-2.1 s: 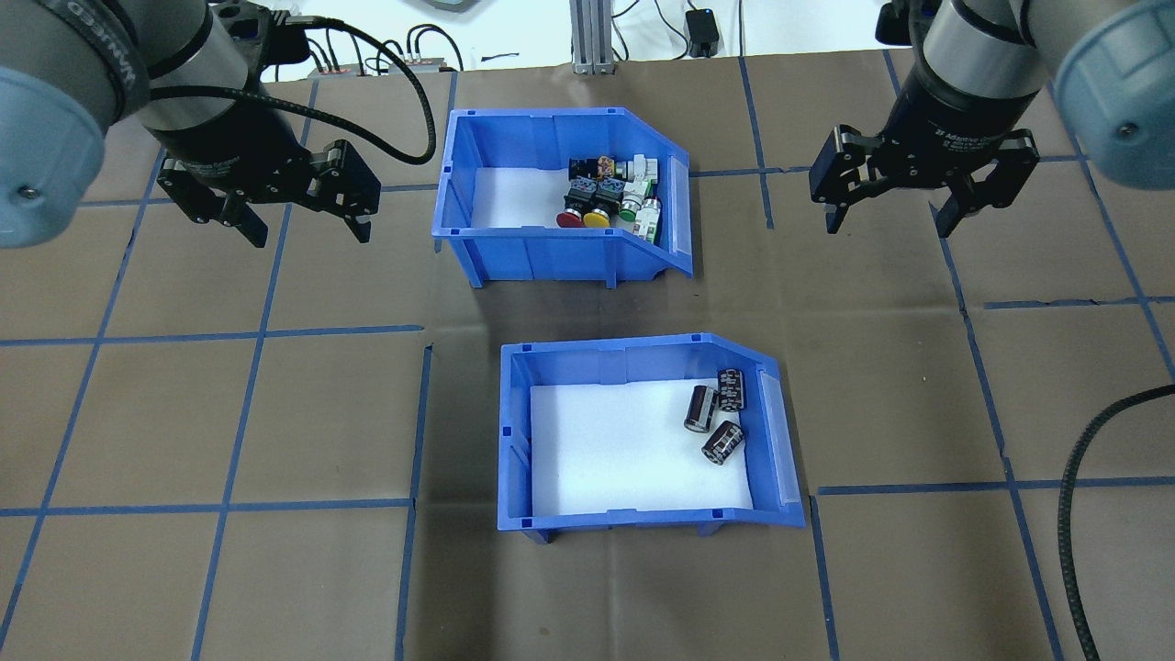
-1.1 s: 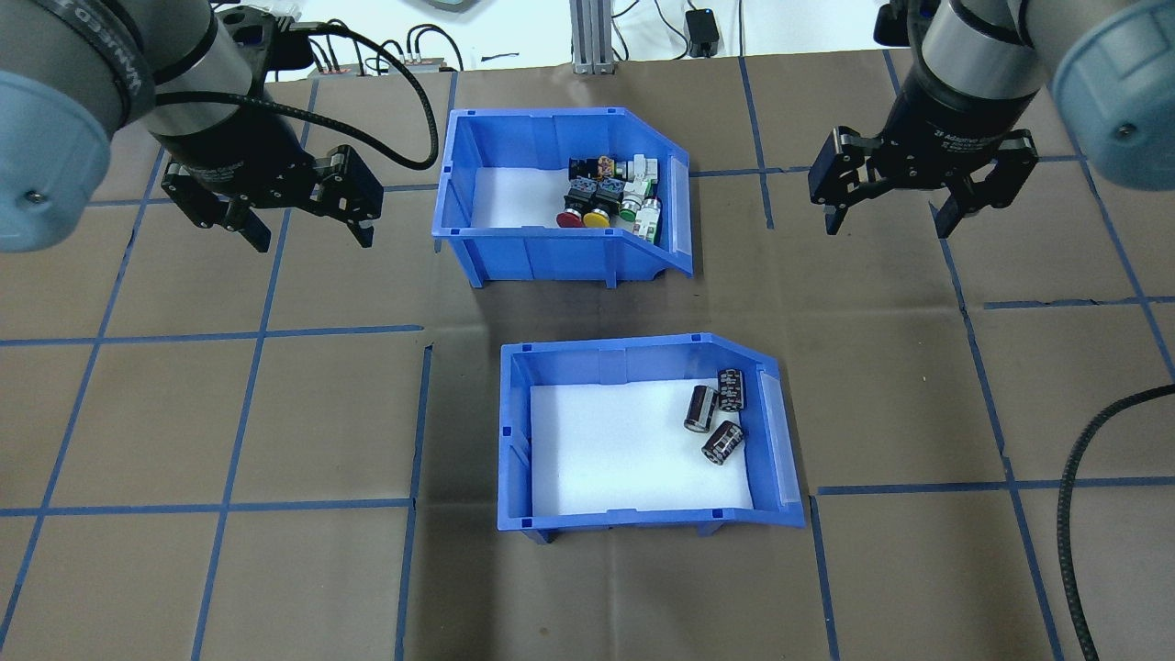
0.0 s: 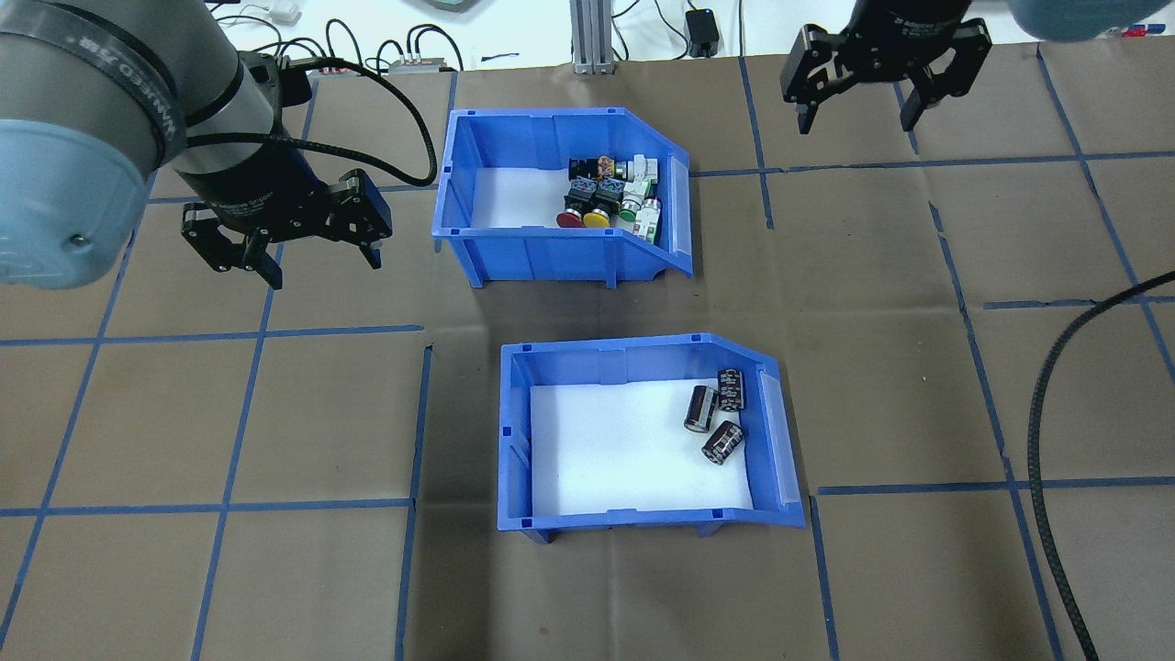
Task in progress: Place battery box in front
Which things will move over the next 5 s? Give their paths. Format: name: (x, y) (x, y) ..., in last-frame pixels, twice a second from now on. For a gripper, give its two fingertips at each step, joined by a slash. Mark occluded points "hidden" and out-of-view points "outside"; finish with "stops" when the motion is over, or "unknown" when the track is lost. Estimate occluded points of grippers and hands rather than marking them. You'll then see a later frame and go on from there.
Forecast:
blue bin with black batteries: (646, 435) (646, 435) (646, 435) (646, 435) (646, 435) (646, 435) (646, 435) (646, 435) (646, 435) (646, 435) (624, 399)
blue bin with colored push buttons: (564, 196) (564, 196) (564, 196) (564, 196) (564, 196) (564, 196) (564, 196) (564, 196) (580, 179) (655, 132) (773, 114)
robot's left gripper: (285, 280)/(374, 262) (308, 323)/(399, 287) (376, 458)/(447, 387) (465, 552)/(504, 458) (556, 585)/(566, 487) (596, 574)/(597, 482) (605, 578)/(606, 488) (615, 582)/(615, 494) (616, 583)/(616, 504) (625, 535)/(625, 535) (605, 474)/(605, 474)
robot's right gripper: (805, 126)/(901, 124) (695, 92)/(781, 70) (610, 137)/(666, 86) (566, 190)/(584, 127) (544, 215)/(549, 153) (519, 265)/(525, 207) (522, 276)/(526, 238) (528, 251)/(528, 250) (549, 221)/(549, 221) (631, 167)/(631, 167) (769, 139)/(769, 139)

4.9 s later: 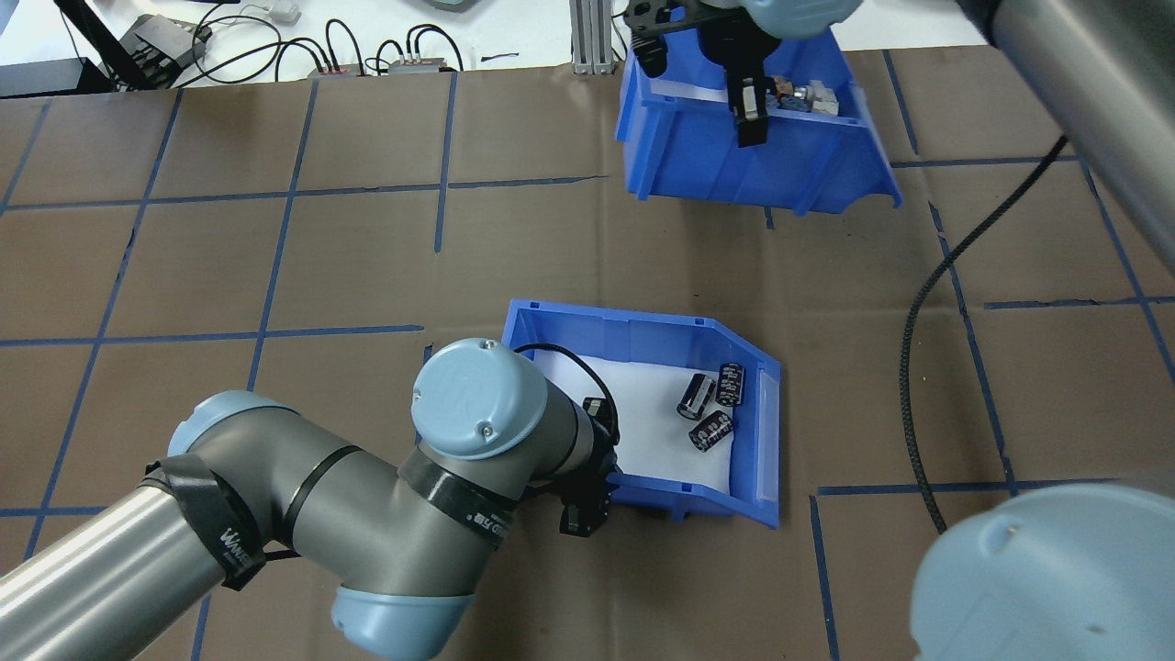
blue bin with black batteries: (637, 409) (560, 337) (516, 251) (556, 184) (609, 170) (599, 182) stops
blue bin with colored push buttons: (753, 112) (872, 132) (932, 170) (940, 205) (937, 231) (940, 260) (936, 318) (895, 351) (838, 373) (749, 376) (675, 380)
robot's left gripper: (616, 485)/(616, 485) (521, 407)/(521, 407) (482, 304)/(482, 304) (546, 227)/(546, 227) (601, 221)/(604, 185) (588, 223)/(590, 181) (546, 214)/(558, 154) (402, 217)/(465, 159) (318, 226)/(412, 208) (281, 261)/(379, 264) (291, 269)/(388, 273)
robot's right gripper: (746, 138)/(746, 138) (888, 163)/(888, 163) (947, 208)/(947, 208) (958, 252)/(958, 252) (958, 282)/(958, 282) (964, 318)/(964, 318) (967, 387)/(967, 387) (915, 427)/(915, 427) (841, 455)/(841, 455) (731, 457)/(731, 457) (653, 460)/(653, 460)

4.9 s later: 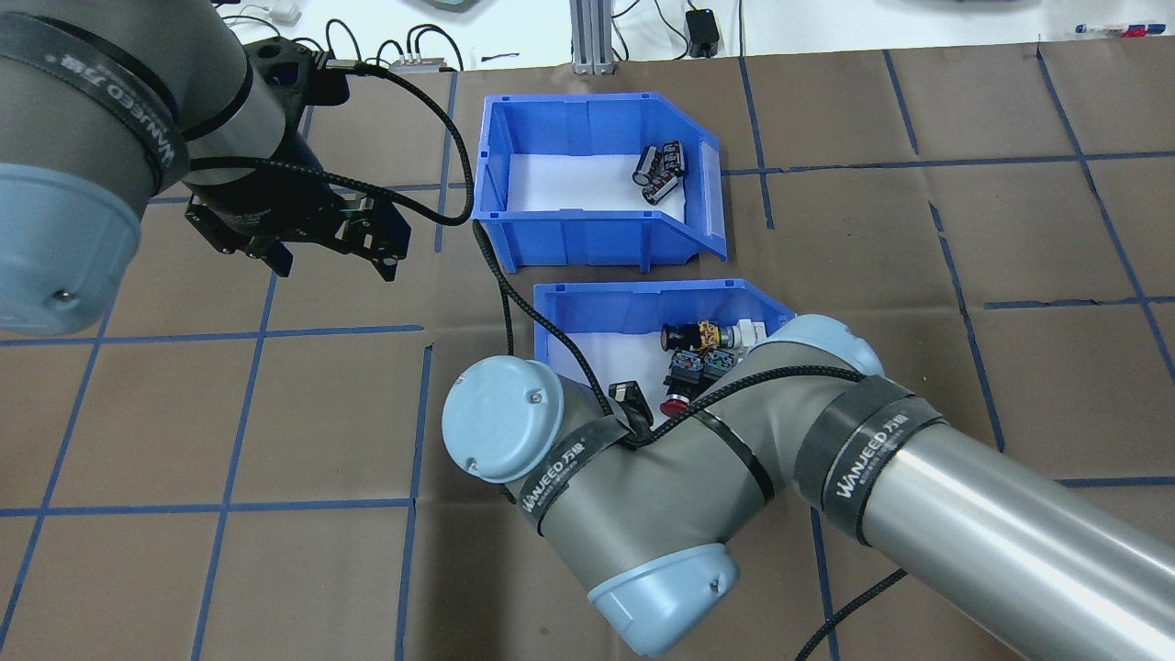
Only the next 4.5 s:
robot's left gripper: (293, 268)/(389, 272) (288, 272)/(386, 275) (291, 278)/(389, 278) (288, 285)/(385, 285) (267, 297)/(363, 293) stops
robot's right gripper: (659, 460)/(659, 460) (659, 461)/(659, 459) (660, 502)/(652, 419) (671, 477)/(668, 391) (722, 418)/(738, 329) (799, 342)/(846, 263) (862, 253)/(943, 201) (851, 180)/(951, 168) (831, 185)/(931, 189) (828, 205)/(926, 210)

